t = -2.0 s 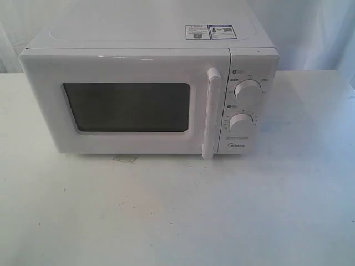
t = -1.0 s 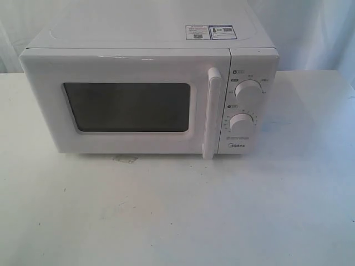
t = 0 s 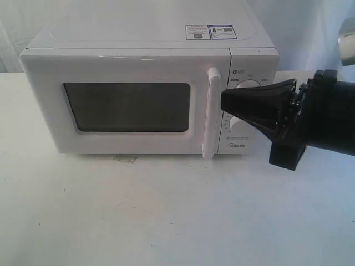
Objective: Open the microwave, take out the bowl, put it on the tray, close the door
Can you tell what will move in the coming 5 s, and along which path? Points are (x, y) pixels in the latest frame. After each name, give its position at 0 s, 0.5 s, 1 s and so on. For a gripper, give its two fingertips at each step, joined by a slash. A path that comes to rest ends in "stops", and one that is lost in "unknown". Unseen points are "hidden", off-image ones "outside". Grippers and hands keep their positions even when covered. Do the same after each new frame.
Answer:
right gripper: (221, 103)/(222, 96) (206, 100)/(211, 90) (205, 115)/(219, 90) (210, 103)/(226, 82) (201, 114)/(220, 96) (197, 110)/(218, 94) (196, 104)/(217, 92) (199, 97)/(215, 91) (198, 96)/(212, 91) stops

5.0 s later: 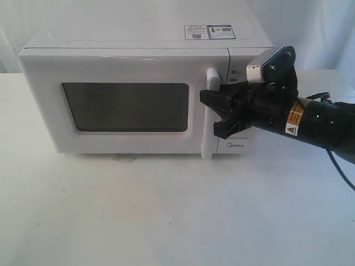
white microwave door: (125, 101) (122, 121) (122, 126) (73, 148) (34, 165) stops
right gripper: (200, 96)/(210, 93) (172, 138)/(177, 129) (174, 154)/(181, 139) (171, 170)/(179, 151) (167, 180)/(177, 158) (162, 162)/(174, 143) (157, 143)/(171, 129) (151, 127)/(166, 116) (141, 120)/(157, 110) (132, 114)/(148, 103) (133, 112)/(147, 101)

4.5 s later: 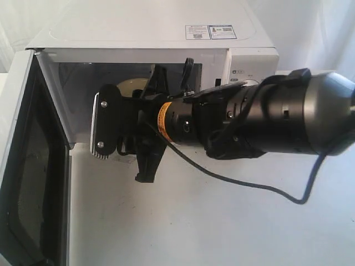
cream bowl: (140, 99) (140, 99) (140, 99) (141, 97) (148, 88) (141, 96) hidden (253, 194) (260, 197) stops
right gripper: (132, 114)/(148, 103) (133, 112)/(147, 101) (135, 110)/(146, 100) (137, 106)/(146, 98) (144, 98)/(148, 93) (144, 113)/(148, 108) (187, 147)/(192, 142) (229, 205)/(234, 200) (235, 207)/(240, 203) (226, 214)/(243, 199) (212, 200)/(237, 176)

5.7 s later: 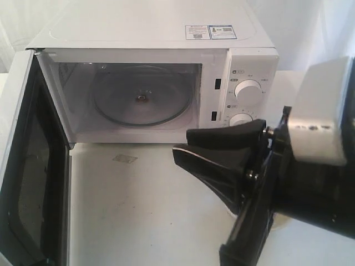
white microwave door: (34, 165) (34, 165) (34, 165) (34, 165) (34, 165) (48, 170) (75, 167) (111, 144) (121, 128) (126, 118) (127, 114)
left gripper: outside outside outside outside outside outside (33, 126)/(33, 120) (80, 104)/(79, 98) (119, 94)/(118, 88) (126, 92)/(126, 87) (107, 96)/(106, 91)
right gripper: (174, 153)/(187, 136) (179, 183)/(185, 172) (181, 198)/(185, 189) (181, 203)/(185, 194) (182, 208)/(186, 199) (176, 212)/(180, 202) (173, 226)/(177, 212) (180, 247)/(184, 225) (186, 215)/(190, 199) (188, 162)/(192, 152) (171, 121)/(176, 114)

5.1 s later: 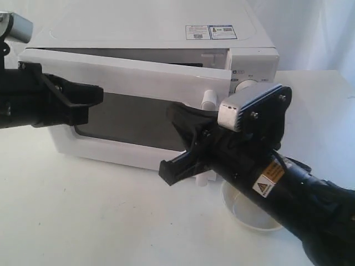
white microwave door: (127, 113) (127, 110) (127, 105) (126, 103) stops
left gripper: (103, 97)/(102, 91) (99, 111)/(99, 106) (100, 112)/(100, 106) (100, 112)/(100, 107) (100, 113)/(100, 107) (99, 113)/(99, 107) (98, 112)/(98, 107) stops
right gripper: (168, 113)/(172, 106) (175, 92)/(179, 85) (170, 79)/(175, 73) (163, 72)/(168, 67) (169, 70)/(174, 66) (174, 70)/(179, 65) (177, 106)/(182, 99) (178, 150)/(183, 142) (250, 169)/(256, 160) outside outside

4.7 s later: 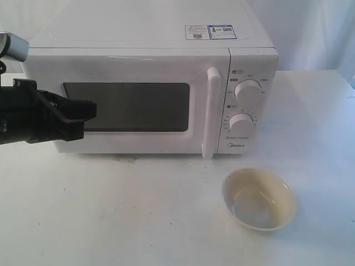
left gripper: (96, 112)/(96, 106) (96, 112)/(96, 106) (96, 112)/(96, 106) (96, 112)/(96, 106) (93, 111)/(93, 105) (57, 85)/(56, 78) outside outside outside outside outside

